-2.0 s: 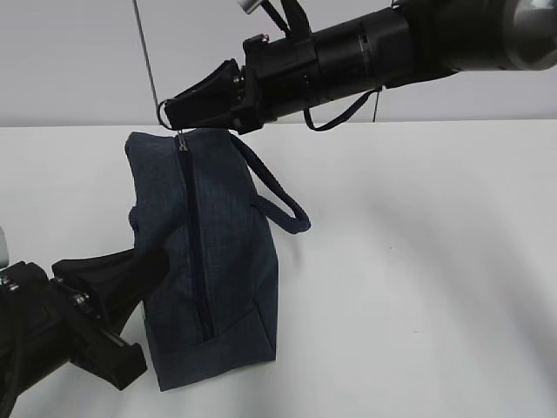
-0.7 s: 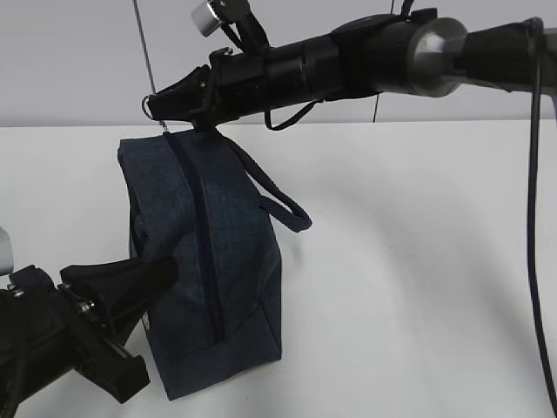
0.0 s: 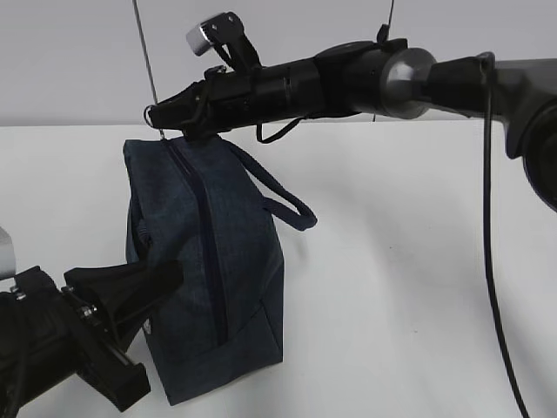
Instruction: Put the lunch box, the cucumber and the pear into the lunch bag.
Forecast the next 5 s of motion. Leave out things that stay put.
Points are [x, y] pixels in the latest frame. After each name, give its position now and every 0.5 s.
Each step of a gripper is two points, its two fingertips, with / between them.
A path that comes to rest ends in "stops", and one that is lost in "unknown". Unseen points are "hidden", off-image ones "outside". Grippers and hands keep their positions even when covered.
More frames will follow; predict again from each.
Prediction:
dark blue lunch bag: [205, 268] [205, 273] [205, 281] [204, 281] [203, 280] [201, 279] stops
robot's left gripper: [184, 279]/[184, 280] [189, 285]/[189, 286] [197, 310]/[198, 310] [198, 312]/[199, 312] [179, 291]/[180, 291] [172, 284]/[173, 285] [163, 281]/[180, 286] [146, 311]/[168, 322] [137, 288]/[157, 301] [131, 275]/[149, 289] [155, 206]/[183, 218]
robot's right gripper: [155, 119]/[155, 119] [151, 126]/[151, 126] [148, 130]/[148, 130] [147, 131]/[147, 131] [143, 136]/[146, 133] [139, 153]/[156, 136] [132, 132]/[148, 113] [125, 117]/[142, 98] [125, 106]/[140, 86] [145, 123]/[157, 113] [300, 119]/[316, 108]

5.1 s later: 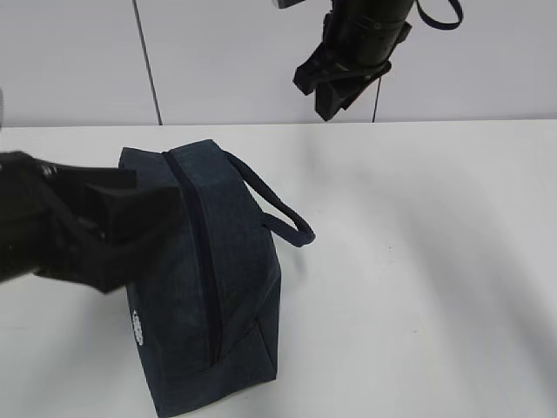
robot's left gripper: [147, 187]/[175, 197] [18, 140]/[49, 147] outside outside outside outside stops
robot's right gripper: [315, 117]/[331, 107] [354, 103]/[373, 97] [379, 64]/[400, 58] [463, 58]/[488, 50] outside outside stops

